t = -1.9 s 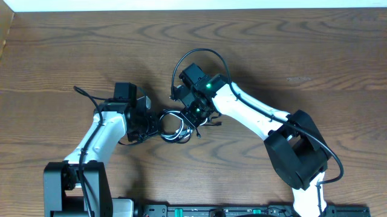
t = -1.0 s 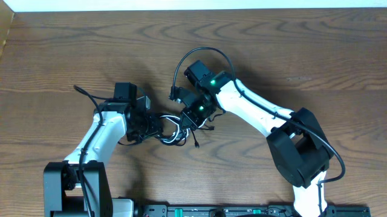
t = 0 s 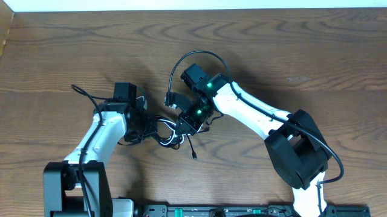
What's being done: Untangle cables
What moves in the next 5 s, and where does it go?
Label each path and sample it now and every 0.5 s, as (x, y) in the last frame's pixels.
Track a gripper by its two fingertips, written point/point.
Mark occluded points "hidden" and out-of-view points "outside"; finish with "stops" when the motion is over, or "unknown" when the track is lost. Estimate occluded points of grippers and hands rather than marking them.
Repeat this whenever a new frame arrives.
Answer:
robot's left gripper: (152, 132)/(153, 131) (153, 132)/(154, 131) (153, 132)/(154, 131) (153, 132)/(154, 131) (153, 132)/(154, 131) (153, 132)/(154, 131) (153, 132)/(154, 131) (153, 132)/(154, 131) (153, 132)/(154, 131) (148, 135)/(159, 132) (146, 123)/(154, 121)
robot's right gripper: (177, 133)/(177, 133) (173, 135)/(179, 127) (182, 134)/(191, 123) (185, 141)/(189, 137) (180, 144)/(185, 140) (183, 145)/(194, 135) (180, 149)/(189, 141) (179, 146)/(183, 143) (166, 138)/(166, 138) (172, 122)/(175, 121) (180, 113)/(184, 111)

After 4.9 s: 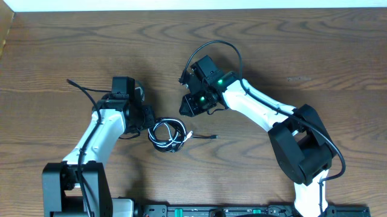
black cable: (171, 135) (170, 135) (170, 131) (170, 121) (170, 121) (172, 120) (173, 119) (166, 121) (164, 119) (162, 117) (157, 116)
white cable: (168, 134) (168, 134) (168, 131) (169, 121) (169, 121) (171, 119) (172, 118) (164, 119) (162, 118) (160, 116) (155, 115)
robot's left gripper: (146, 123)/(154, 120) (148, 127)/(154, 125) (151, 125)/(152, 124) (150, 118)/(151, 117) (149, 119)/(150, 118) (152, 118)/(153, 118) (149, 125)/(156, 122) (139, 133)/(146, 130) (135, 129)/(142, 126) (136, 124)/(143, 121) (131, 125)/(138, 122)
robot's right gripper: (180, 112)/(185, 111) (180, 113)/(185, 111) (180, 117)/(183, 115) (183, 121)/(191, 119) (173, 131)/(191, 120) (174, 119)/(193, 111) (175, 114)/(192, 107) (176, 113)/(192, 107) (168, 114)/(185, 105) (165, 109)/(180, 100) (166, 107)/(182, 95)

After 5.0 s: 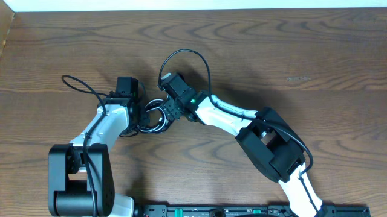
black cable: (157, 116) (157, 111) (153, 109) (148, 109) (144, 108) (145, 105) (146, 103) (148, 103) (149, 103) (148, 104) (145, 104)
white cable: (155, 115) (156, 110) (155, 107) (154, 104) (153, 101) (155, 99) (158, 97) (159, 97) (159, 97) (159, 97) (156, 98)
robot's left gripper: (131, 125)/(138, 122) (127, 120)/(135, 117) (114, 129)/(121, 125) (99, 140)/(111, 128) (96, 147)/(104, 128) (93, 124)/(108, 104) (115, 110)/(129, 100) (122, 107)/(137, 100) (127, 107)/(141, 100) (121, 111)/(136, 105) (106, 118)/(122, 110)
robot's right gripper: (166, 107)/(182, 95) (171, 100)/(187, 89) (174, 97)/(190, 87) (174, 97)/(190, 87) (175, 95)/(191, 86) (177, 92)/(194, 83) stops

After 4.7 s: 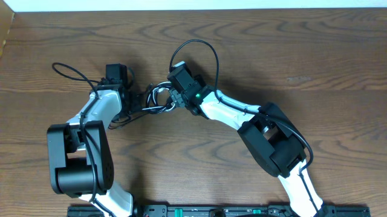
black cable: (147, 104) (144, 105) (141, 105) (136, 106) (137, 105) (139, 106) (141, 107) (143, 108) (146, 110) (148, 112) (148, 112)
white cable: (159, 98) (154, 99) (149, 99) (143, 102) (143, 102) (145, 103) (147, 104) (150, 105) (152, 107) (154, 113) (152, 113)
robot's left gripper: (117, 114)/(132, 107) (100, 122)/(117, 112) (94, 128)/(114, 111) (90, 132)/(108, 112) (87, 123)/(106, 102) (103, 111)/(105, 109) (127, 118)/(128, 117) (143, 115)/(145, 113) (148, 118)/(151, 116) (152, 122)/(156, 118) (152, 129)/(156, 124)
robot's right gripper: (177, 92)/(195, 83) (177, 92)/(195, 83) (177, 92)/(195, 83) (177, 92)/(195, 83) (177, 92)/(195, 83) (181, 99)/(198, 89) (175, 96)/(189, 88) (169, 104)/(183, 96) (178, 102)/(182, 100) (174, 112)/(176, 111) (175, 111)/(175, 111)

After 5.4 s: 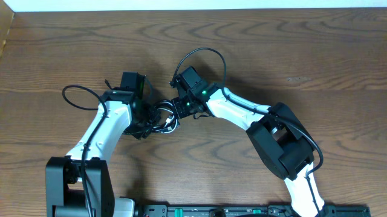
black cable: (148, 112) (148, 112) (148, 112) (148, 112) (148, 113) (148, 113) (148, 112) (150, 109) (155, 105) stops
white cable: (152, 113) (151, 113) (151, 113) (151, 113) (151, 113) (151, 113) (151, 113) (154, 110) (160, 104) stops
robot's left gripper: (151, 130)/(157, 123) (152, 137)/(156, 128) (153, 134)/(156, 125) (157, 135)/(161, 127) (158, 132)/(158, 131) (156, 135)/(156, 134) (142, 147)/(146, 144) (137, 146)/(141, 143) (151, 134)/(161, 130) (154, 119)/(163, 114) (149, 118)/(159, 112)
robot's right gripper: (175, 111)/(175, 111) (175, 111)/(175, 111) (175, 111)/(175, 111) (175, 111)/(175, 111) (175, 111)/(175, 111) (176, 110)/(176, 110) (177, 110)/(177, 110) (181, 104)/(185, 102) (187, 95)/(198, 89) (171, 105)/(181, 99) (173, 110)/(183, 105)

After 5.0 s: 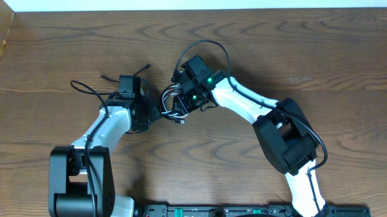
black cable: (156, 102) (159, 101) (158, 104) (160, 107) (166, 108) (171, 108) (171, 108) (171, 108) (169, 106) stops
white cable: (161, 102) (164, 103) (163, 106) (165, 108) (170, 110) (174, 111) (175, 111) (175, 111) (171, 108) stops
robot's left gripper: (149, 118)/(159, 113) (147, 116)/(157, 110) (147, 116)/(157, 110) (147, 116)/(157, 110) (147, 116)/(157, 110) (146, 119)/(160, 112) (160, 99)/(175, 97) (173, 106)/(183, 106) (165, 106)/(167, 106) (161, 106)/(163, 106) (160, 106)/(163, 106)
robot's right gripper: (173, 110)/(183, 106) (180, 113)/(191, 108) (178, 117)/(190, 112) (168, 130)/(177, 126) (185, 123)/(195, 121) (191, 115)/(204, 111) (207, 113)/(215, 112) (206, 117)/(212, 117) (200, 114)/(207, 113) (201, 113)/(210, 112) (207, 110)/(217, 108)

